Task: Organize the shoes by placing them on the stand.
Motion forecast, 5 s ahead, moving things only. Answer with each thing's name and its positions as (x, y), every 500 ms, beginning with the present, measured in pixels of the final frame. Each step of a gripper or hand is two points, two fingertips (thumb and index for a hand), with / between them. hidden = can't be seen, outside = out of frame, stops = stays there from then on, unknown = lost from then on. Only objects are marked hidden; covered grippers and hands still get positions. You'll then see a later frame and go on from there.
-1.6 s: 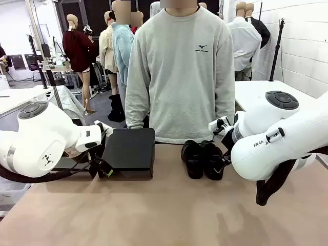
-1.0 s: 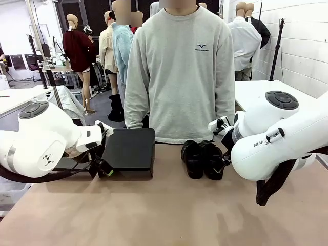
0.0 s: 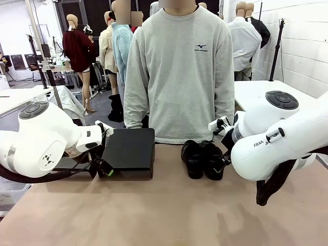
black leather loafer: (193, 159) (193, 159) (193, 159) (193, 159) (193, 159) (193, 159) (193, 159) (193, 159) (192, 159) (191, 141) (189, 117)
hand on the right: outside outside outside outside outside outside (207, 142)/(208, 146) (194, 139)/(188, 140) (188, 140)/(184, 139) (187, 125)/(187, 129) (191, 105)/(188, 112)
robot's left gripper: (110, 173)/(94, 163) (111, 172)/(96, 162) (119, 161)/(102, 152) (101, 136)/(85, 129) (65, 138)/(51, 132) (60, 128)/(45, 123) stops
robot's right gripper: (233, 157)/(216, 170) (233, 158)/(215, 171) (234, 155)/(216, 166) (271, 136)/(254, 140) (291, 132)/(277, 132) (290, 135)/(277, 134) (292, 134)/(279, 134) stops

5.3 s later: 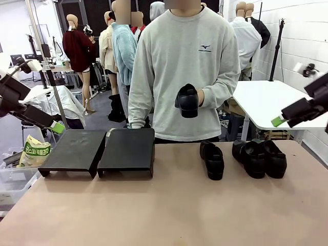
black leather loafer: (187, 101) (183, 100) (182, 101) (180, 104) (181, 102) (183, 97) (183, 99) (189, 100) stops
red-brown shoe brush: hidden hidden hidden (147, 119) (155, 107) (168, 86) (175, 76) (181, 84) (181, 82) (181, 80) (183, 79)
hand on the left: outside outside outside (154, 118)/(147, 124) (162, 102)/(156, 107) (175, 75)/(172, 80) (182, 65)/(184, 68) (189, 75)/(194, 79) (189, 74)/(193, 77) (189, 72)/(193, 76) (191, 71)/(195, 77)
hand on the right: (194, 93)/(188, 101) (191, 91)/(184, 101) (190, 92)/(183, 102) (189, 92)/(183, 103) (190, 94)/(183, 102) (193, 100)/(183, 101) (194, 101)/(181, 102) (195, 100)/(179, 103) stops
robot's right gripper: (289, 127)/(273, 125) (271, 122)/(252, 119) (264, 140)/(244, 137) (263, 141)/(243, 139) (257, 151)/(237, 151) (255, 155)/(234, 155) (251, 158)/(237, 159) (245, 162)/(243, 162) (243, 161)/(243, 161) (243, 161)/(243, 161) (248, 159)/(248, 159)

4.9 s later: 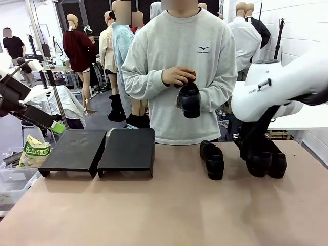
black leather loafer: (190, 100) (187, 96) (186, 90) (186, 83) (187, 83) (188, 87) (187, 88) (188, 88) (189, 90) stops
black leather dress shoe: (253, 156) (240, 170) (232, 179) (232, 180) (216, 199) (199, 203) (187, 205) (184, 208) stops
red-brown shoe brush: (183, 79) (182, 80) (176, 79) (163, 74) (173, 81) (171, 81) (169, 81) (170, 79) (167, 76) (167, 78) (166, 79)
hand on the left: (191, 71)/(195, 77) (190, 73)/(195, 77) (180, 70)/(186, 76) (156, 61)/(163, 74) (169, 65)/(174, 77) (167, 66)/(171, 76) (165, 64)/(169, 76) (165, 63)/(170, 74) (164, 64)/(170, 72) (161, 68)/(169, 76) (159, 73)/(168, 80)
hand on the right: (196, 99)/(178, 104) (196, 95)/(176, 101) (197, 91)/(174, 96) (197, 88)/(174, 91) (198, 88)/(176, 92) (198, 90)/(178, 95) (198, 89)/(177, 95) (198, 89)/(177, 95) (199, 91)/(179, 96) stops
robot's right gripper: (246, 156)/(246, 156) (235, 181)/(235, 181) (221, 182)/(221, 182) (220, 181)/(220, 181) (205, 197)/(205, 197) (185, 204)/(185, 204) (175, 212)/(175, 212) (180, 212)/(166, 213) (184, 203)/(156, 205) stops

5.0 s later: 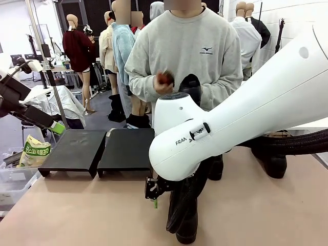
black leather loafer: (190, 91) (188, 90) (185, 89) (184, 89) (184, 88) (184, 88) (186, 90) (187, 92) (190, 93) (191, 91) (190, 90)
red-brown shoe brush: (166, 79) (179, 73) (193, 67) (196, 66) (196, 67) (197, 68) (197, 73) (196, 77) (193, 62) (184, 58) (179, 40)
hand on the left: (159, 73)/(168, 80) (176, 65)/(184, 72) (192, 58)/(200, 64) (195, 56)/(203, 62) (196, 56)/(204, 62) (196, 56)/(204, 63) (196, 62)/(204, 68) (197, 67)/(204, 73) (193, 55)/(199, 59) (182, 51)/(186, 54) (175, 33)/(178, 33)
robot's left gripper: (61, 130)/(46, 125) (61, 130)/(46, 125) (61, 130)/(45, 125) (79, 140)/(63, 136) (132, 180)/(111, 180) (137, 192)/(115, 192) (161, 191)/(135, 190) (172, 198)/(144, 202) (183, 198)/(156, 206) (183, 211)/(157, 217) (182, 219)/(166, 222)
robot's right gripper: (185, 203)/(155, 205) (191, 190)/(159, 194) (250, 182)/(218, 183) (290, 182)/(256, 185) (286, 182)/(253, 186) stops

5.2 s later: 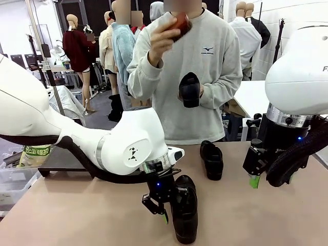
black leather dress shoe: (184, 209) (183, 209) (151, 184) (118, 159) (85, 134) (70, 125) (55, 117) (45, 120) (45, 122) (50, 130) (55, 136)
red-brown shoe brush: (179, 28) (175, 120) (173, 92) (171, 64) (169, 35) (174, 75) (178, 116) (195, 125) (161, 109) (179, 109) (173, 105)
hand on the left: (173, 22)/(177, 19) (177, 114)/(177, 126) (173, 85)/(174, 94) (168, 57)/(170, 63) (164, 28)/(167, 32) (169, 71)/(173, 77) (174, 114)/(180, 122) (190, 125)/(194, 134) (172, 115)/(165, 116) (181, 112)/(186, 116) (176, 102)/(179, 110)
robot's left gripper: (180, 220)/(169, 222) (175, 221)/(174, 221) (168, 213)/(167, 213) (111, 176)/(110, 176) (69, 150)/(68, 150) (70, 153)/(68, 153) (44, 130)/(42, 130) (30, 130)/(29, 130) (32, 133)/(31, 133) (36, 142)/(35, 142) (42, 144)/(41, 144)

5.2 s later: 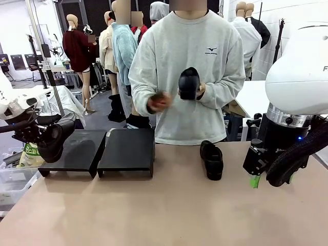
black leather loafer: (189, 84) (189, 86) (191, 87) (191, 89) (187, 94) (184, 96) (184, 116) (185, 140) (186, 154) (188, 159) (188, 160)
black leather dress shoe: (56, 138) (56, 139) (56, 142) (57, 145) stops
red-brown shoe brush: (159, 100) (187, 118) (157, 101) (146, 95) (158, 127) hidden hidden hidden hidden hidden hidden
hand on the left: (168, 96)/(165, 105) (181, 118)/(187, 126) (160, 103)/(156, 107) (154, 98)/(144, 101) (159, 126)/(157, 132) outside outside outside outside outside outside
hand on the right: (200, 88)/(178, 92) (199, 89)/(178, 93) (201, 90)/(180, 94) (202, 91)/(180, 96) (197, 91)/(183, 98) (194, 86)/(185, 99) (189, 102)/(187, 113) (184, 122)/(189, 130) (183, 135)/(190, 141) (185, 141)/(191, 145) (186, 141)/(191, 144)
robot's left gripper: (43, 147)/(42, 147) (44, 148)/(43, 148) (45, 150)/(43, 151) (48, 148)/(36, 151) (49, 141)/(28, 146) (49, 140)/(28, 146) (49, 140)/(28, 146) (49, 140)/(28, 146) (54, 134)/(33, 137) (68, 165)/(44, 170) (71, 164)/(48, 169)

